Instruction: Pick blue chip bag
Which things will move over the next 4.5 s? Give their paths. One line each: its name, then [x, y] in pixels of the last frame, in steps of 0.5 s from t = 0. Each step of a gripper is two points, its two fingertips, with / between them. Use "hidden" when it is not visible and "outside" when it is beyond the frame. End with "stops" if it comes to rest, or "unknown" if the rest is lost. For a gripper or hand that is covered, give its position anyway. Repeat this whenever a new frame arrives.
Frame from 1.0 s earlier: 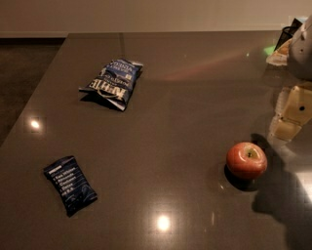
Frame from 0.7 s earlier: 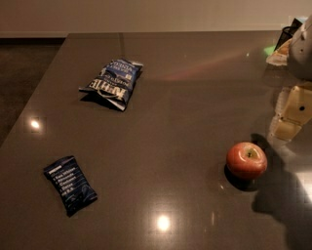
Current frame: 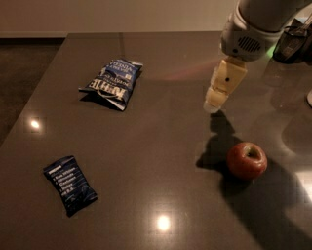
robot gripper: [210, 110]/[224, 48] [175, 100]/[195, 48] [139, 89]/[165, 48] [122, 86]/[165, 53] [112, 85]/[155, 56] [107, 85]/[147, 60] [105, 85]/[142, 64] [114, 83]/[136, 69] [125, 72]/[129, 70] [121, 66]/[125, 65]

